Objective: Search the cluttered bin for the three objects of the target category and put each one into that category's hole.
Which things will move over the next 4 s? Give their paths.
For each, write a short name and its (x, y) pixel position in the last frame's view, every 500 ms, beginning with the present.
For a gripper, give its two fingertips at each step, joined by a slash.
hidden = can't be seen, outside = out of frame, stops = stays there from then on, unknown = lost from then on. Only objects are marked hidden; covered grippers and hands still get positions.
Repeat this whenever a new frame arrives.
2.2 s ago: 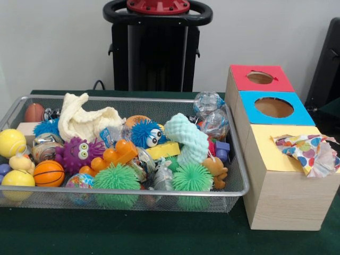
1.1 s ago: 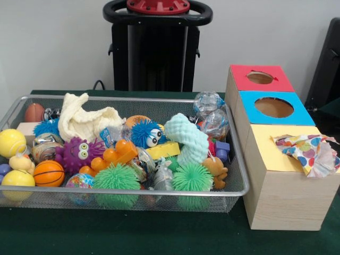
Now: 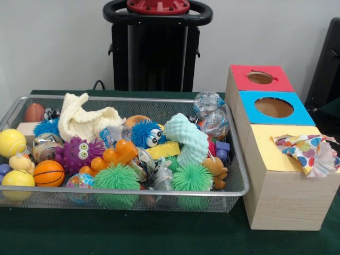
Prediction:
gripper: outside outside (7, 65)/(7, 65) (13, 73)/(13, 73) (9, 78)/(9, 78) (13, 86)/(13, 86) (28, 100)/(28, 100) (36, 95)/(36, 95) (38, 82)/(38, 82)

